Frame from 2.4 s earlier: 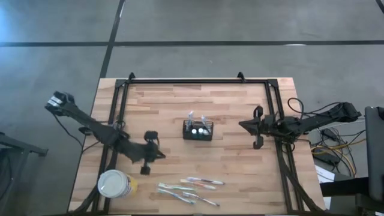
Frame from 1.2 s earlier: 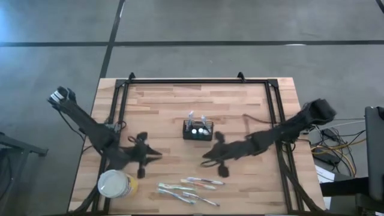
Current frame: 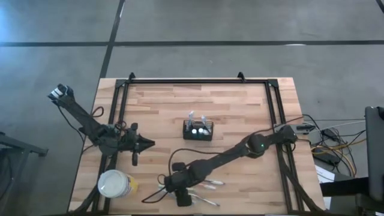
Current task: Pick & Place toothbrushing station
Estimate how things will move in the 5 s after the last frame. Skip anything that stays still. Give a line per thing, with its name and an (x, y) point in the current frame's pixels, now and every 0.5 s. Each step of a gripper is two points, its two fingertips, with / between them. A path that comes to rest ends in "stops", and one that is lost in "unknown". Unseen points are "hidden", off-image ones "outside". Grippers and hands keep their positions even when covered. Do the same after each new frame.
green toothbrush: (176, 188) (176, 188) (175, 189) (174, 188) (175, 181) (219, 150) (238, 138) (248, 132) (258, 127) (254, 128) (249, 127)
robot's left gripper: (154, 142)/(154, 144) (154, 142)/(154, 144) (154, 142)/(154, 144) (154, 142)/(154, 144) (154, 146)/(154, 147) (154, 146)/(154, 148) (154, 143)/(155, 144) (154, 140)/(154, 142) (150, 137)/(150, 137) (148, 138)/(148, 138) (150, 127)/(150, 127)
robot's right gripper: (175, 192)/(174, 185) (176, 192)/(175, 185) (175, 188)/(175, 188) (173, 188)/(172, 188) (177, 183)/(177, 182) (221, 152)/(221, 151) (247, 137)/(247, 137) (254, 129)/(254, 128) (256, 129)/(256, 129) (252, 132)/(252, 132) (251, 128)/(251, 127)

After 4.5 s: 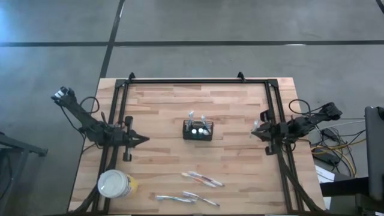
green toothbrush: (254, 128) (249, 127) (244, 126) (223, 127) (193, 129) (190, 130) (188, 127) (186, 125) (187, 126) stops
robot's left gripper: (148, 138)/(148, 138) (150, 127)/(150, 127) (167, 120)/(167, 121) (185, 123)/(185, 132) (191, 123)/(190, 133) (192, 122)/(191, 131) (192, 124)/(192, 127) (185, 121)/(185, 123) (185, 123)/(185, 124) (189, 122)/(189, 123) (192, 125)/(192, 126)
robot's right gripper: (252, 132)/(252, 132) (251, 128)/(251, 127) (245, 127)/(245, 127) (220, 130)/(220, 130) (195, 130)/(195, 130) (191, 131)/(191, 131) (191, 131)/(191, 130) (196, 133)/(195, 126) (225, 127)/(225, 121) (236, 125)/(236, 124) (235, 125)/(235, 125)

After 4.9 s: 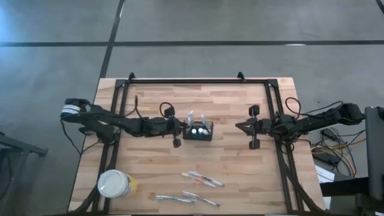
robot's left gripper: (191, 124)/(192, 125) (191, 123)/(192, 127) (185, 116)/(188, 129) (159, 112)/(160, 118) (152, 117)/(152, 117) (150, 115)/(150, 116) (149, 116)/(149, 116) stops
robot's right gripper: (236, 125)/(236, 125) (235, 125)/(235, 125) (235, 125)/(235, 125) (236, 125)/(236, 124) (243, 123)/(243, 122) (246, 123)/(246, 123) (247, 123)/(247, 123) (245, 122)/(245, 122) (247, 121)/(247, 121) (247, 117)/(247, 117) (245, 117)/(245, 117)

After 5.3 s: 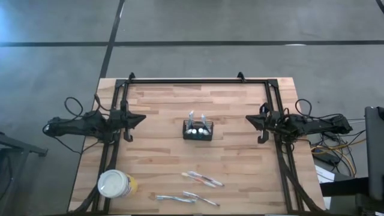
purple and white toothbrush: (206, 178) (206, 178) (206, 178) (206, 178) (206, 178) (206, 178) (206, 178) (206, 178) (207, 177) (207, 170) (208, 156)
robot's right gripper: (246, 117)/(246, 117) (243, 117)/(243, 117) (241, 119)/(241, 119) (241, 121)/(241, 121) (231, 126)/(231, 126) (220, 153)/(221, 150) (217, 175)/(218, 168) (218, 186)/(219, 178) (220, 185)/(220, 179) (224, 178)/(224, 177) (217, 162)/(217, 161)

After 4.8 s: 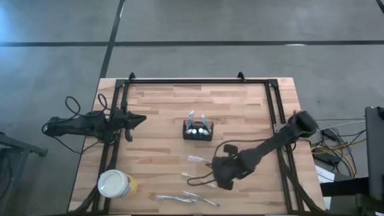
purple and white toothbrush: (206, 161) (212, 148) (231, 136) (248, 126) (255, 122) (254, 122) (247, 132) (224, 140) (202, 140) (197, 137) (197, 136)
robot's left gripper: (147, 117)/(147, 118) (147, 117)/(147, 118) (147, 118)/(147, 119) (146, 118)/(146, 119) (146, 118)/(146, 118) (152, 118)/(152, 119) (174, 114)/(174, 126) (198, 122)/(196, 135) (205, 126)/(201, 140) (204, 127)/(201, 139) (202, 133)/(202, 134)
robot's right gripper: (220, 168)/(220, 168) (216, 153)/(216, 153) (227, 139)/(227, 139) (240, 132)/(240, 131) (246, 128)/(246, 128) (245, 129)/(245, 129) (240, 133)/(240, 132) (223, 143)/(223, 142) (206, 137)/(206, 136) (202, 135)/(202, 135) (202, 135)/(202, 135)

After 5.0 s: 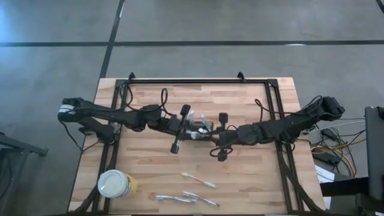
purple and white toothbrush: (197, 136) (190, 136) (179, 133) (182, 130) (186, 129) (189, 129) (190, 129) (191, 131) (191, 134) (191, 131) (190, 128)
robot's left gripper: (202, 133)/(202, 134) (195, 132)/(194, 134) (182, 131)/(182, 132) (183, 126)/(183, 127) (191, 127)/(192, 128) (191, 125)/(191, 126) (193, 128)/(194, 129) (193, 126)/(194, 130) (193, 125)/(195, 135) (191, 119)/(193, 131) (189, 117)/(191, 124)
robot's right gripper: (202, 135)/(202, 135) (204, 138)/(204, 132) (215, 134)/(216, 127) (223, 134)/(223, 132) (219, 135)/(219, 134) stops

